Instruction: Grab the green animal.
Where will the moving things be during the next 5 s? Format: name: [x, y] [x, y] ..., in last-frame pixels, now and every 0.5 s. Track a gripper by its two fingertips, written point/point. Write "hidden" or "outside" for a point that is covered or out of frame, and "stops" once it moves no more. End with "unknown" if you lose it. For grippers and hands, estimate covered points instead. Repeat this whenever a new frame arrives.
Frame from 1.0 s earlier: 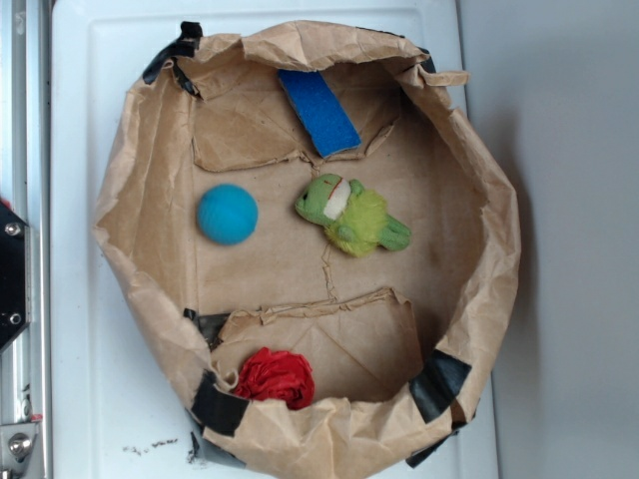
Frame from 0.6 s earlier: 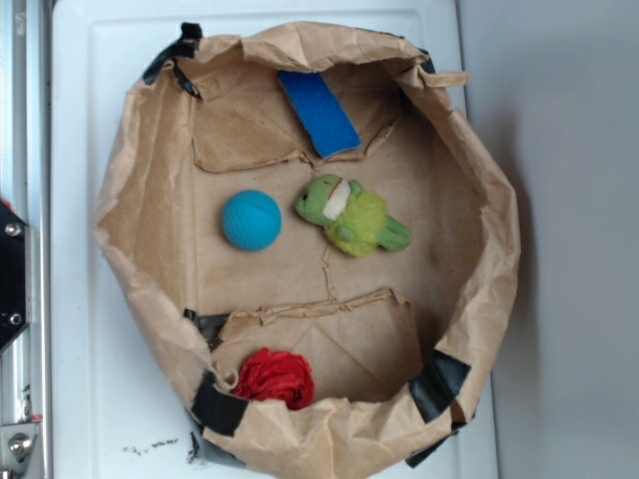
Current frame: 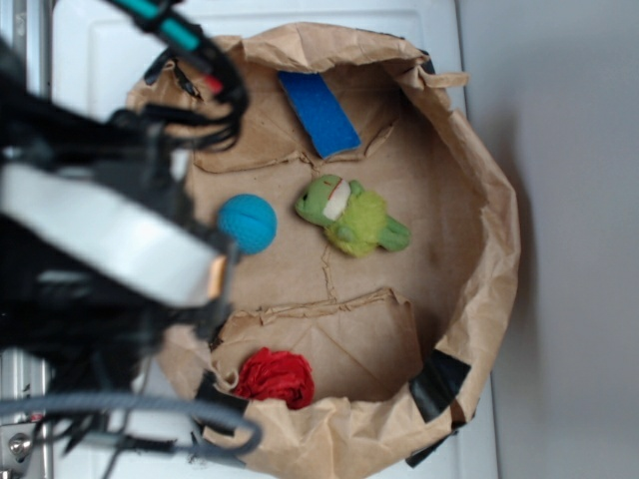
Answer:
green plush animal: [350, 216] [350, 216] [350, 216] [350, 216] [350, 216] hidden hidden [344, 228] [337, 230] stops
robot's right gripper: [167, 218]/[140, 364] [199, 191]/[171, 332] [206, 203]/[158, 334] [292, 190]/[256, 301] [338, 203]/[303, 311] [376, 207]/[341, 304] [399, 213]/[364, 300] [386, 211]/[350, 291] [374, 245]/[355, 286] [364, 243]/[351, 269] [359, 205]/[331, 262]

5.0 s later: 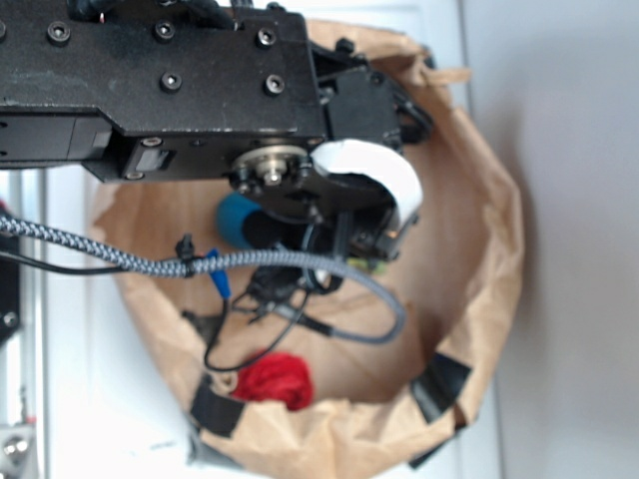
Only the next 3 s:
robot's right gripper: [359, 205]/[331, 262] [372, 182]/[321, 282] [386, 180]/[342, 271] [387, 185]/[348, 268] [368, 203]/[340, 260] [366, 207]/[347, 253] [341, 194]/[323, 263]

